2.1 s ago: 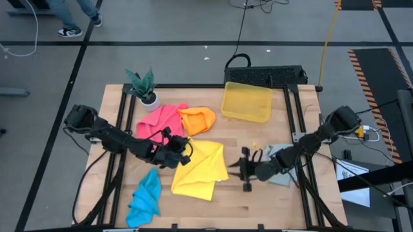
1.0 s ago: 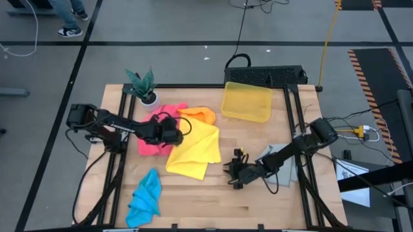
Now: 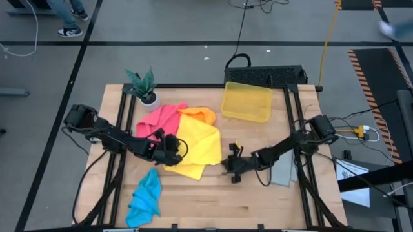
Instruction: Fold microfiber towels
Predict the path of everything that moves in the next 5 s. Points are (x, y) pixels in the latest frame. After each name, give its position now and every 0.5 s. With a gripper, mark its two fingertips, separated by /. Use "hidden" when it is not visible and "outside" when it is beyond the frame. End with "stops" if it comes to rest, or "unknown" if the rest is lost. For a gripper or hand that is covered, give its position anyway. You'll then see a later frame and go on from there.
yellow microfiber towel: (196, 148) (205, 156) (204, 163) (203, 171) (203, 179) (203, 175) (202, 173) stops
robot's left gripper: (178, 140)/(181, 143) (194, 157)/(195, 161) (203, 187)/(202, 191) (190, 165)/(190, 170) (176, 163)/(177, 168) (169, 173)/(171, 178) (172, 172)/(174, 176) (174, 162)/(174, 166) (178, 159)/(178, 164) (177, 165)/(177, 169) (181, 178)/(181, 178)
robot's right gripper: (222, 164)/(222, 164) (227, 175)/(227, 175) (237, 209)/(237, 209) (225, 172)/(225, 172) (217, 146)/(217, 146) (217, 145)/(217, 145) (222, 151)/(222, 150) (227, 178)/(227, 178) (226, 173)/(226, 173) (231, 184)/(231, 184) (231, 180)/(231, 180)

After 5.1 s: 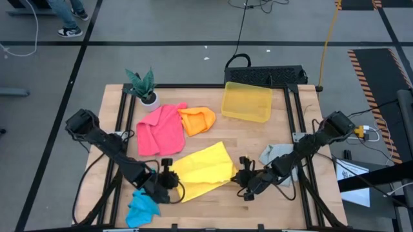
robot's left gripper: (180, 181)/(180, 181) (173, 189)/(173, 189) (164, 173)/(164, 174) (166, 174)/(166, 174) (174, 188)/(174, 189) (165, 176)/(165, 177) (173, 185)/(173, 185) (165, 173)/(165, 173) (169, 186)/(169, 186) (162, 174)/(162, 174) (162, 165)/(163, 166)
robot's right gripper: (231, 179)/(231, 179) (225, 166)/(225, 166) (217, 145)/(217, 145) (217, 144)/(217, 144) (222, 169)/(222, 169) (219, 143)/(219, 143) (216, 150)/(216, 150) (216, 143)/(216, 143) (216, 150)/(216, 150) (214, 140)/(214, 140) (214, 140)/(215, 138)

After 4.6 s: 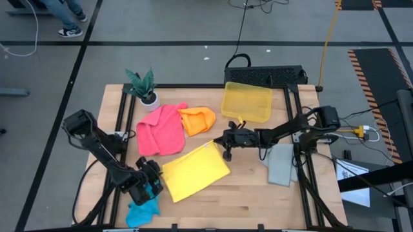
robot's left gripper: (162, 172)/(162, 173) (161, 162)/(163, 164) (165, 159)/(168, 164) (159, 160)/(162, 165) (160, 162)/(160, 163) (167, 175)/(167, 175) (168, 185)/(168, 185) (164, 171)/(164, 171) (171, 173)/(171, 173) (166, 147)/(169, 154) (172, 154)/(173, 159)
robot's right gripper: (214, 139)/(214, 139) (215, 138)/(216, 134) (219, 143)/(221, 139) (214, 142)/(215, 137) (213, 141)/(213, 140) (223, 166)/(223, 165) (231, 176)/(231, 176) (230, 149)/(230, 149) (226, 153)/(226, 153) (227, 157)/(227, 157) (227, 157)/(227, 157)

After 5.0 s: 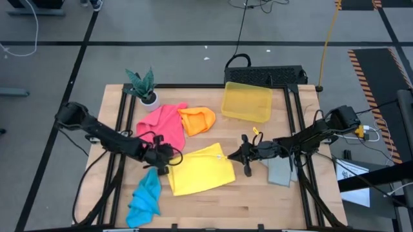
yellow microfiber towel: (200, 170) (200, 170) (200, 170) (200, 172) (200, 176) stops
robot's left gripper: (172, 153)/(173, 158) (173, 156)/(174, 161) (174, 161)/(174, 161) (176, 172)/(176, 172) (169, 201)/(169, 201) (166, 181)/(166, 181) (167, 192)/(167, 192) (166, 189)/(166, 190) (165, 204)/(165, 204) (167, 193)/(167, 193) (166, 182)/(166, 182)
robot's right gripper: (227, 157)/(227, 157) (227, 157)/(227, 157) (227, 157)/(227, 157) (229, 169)/(229, 169) (238, 187)/(238, 187) (227, 162)/(227, 162) (229, 174)/(229, 174) (227, 167)/(227, 167) (231, 176)/(231, 176) (226, 164)/(226, 164) (225, 156)/(225, 156)

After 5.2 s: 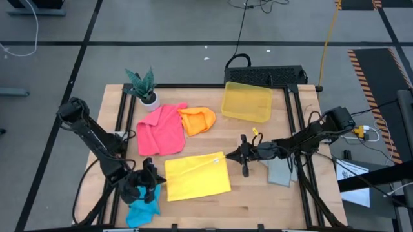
yellow microfiber towel: (197, 177) (198, 176) (198, 175) (198, 175) (197, 175) (197, 175) (197, 175) (197, 174) (196, 173) (199, 172) (206, 172)
robot's left gripper: (166, 181)/(166, 181) (168, 184)/(168, 184) (165, 176)/(165, 176) (165, 172)/(165, 172) (165, 170)/(165, 171) (167, 165)/(168, 168) (171, 162)/(172, 165) (169, 160)/(170, 163) (171, 161)/(173, 164) (172, 161)/(173, 164) (187, 182)/(188, 185)
robot's right gripper: (225, 156)/(225, 156) (225, 152)/(225, 152) (225, 152)/(225, 152) (222, 149)/(222, 149) (222, 149)/(222, 149) (221, 149)/(222, 146) (223, 150)/(224, 146) (220, 144)/(220, 144) (221, 147)/(221, 147) (217, 173)/(217, 173) (226, 145)/(226, 145)

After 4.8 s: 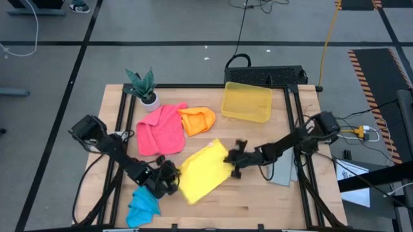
yellow microfiber towel: (205, 171) (208, 173) (211, 168) (214, 164) stops
robot's left gripper: (179, 171)/(180, 174) (190, 176)/(191, 179) (189, 172)/(190, 175) (196, 184)/(196, 188) (202, 191)/(201, 196) (200, 190)/(199, 192) (200, 191)/(200, 192) (200, 191)/(199, 197) (201, 191)/(200, 193) (200, 193)/(200, 195) (202, 188)/(201, 192)
robot's right gripper: (225, 156)/(225, 156) (219, 169)/(219, 169) (222, 156)/(222, 156) (224, 175)/(224, 175) (226, 188)/(226, 188) stops

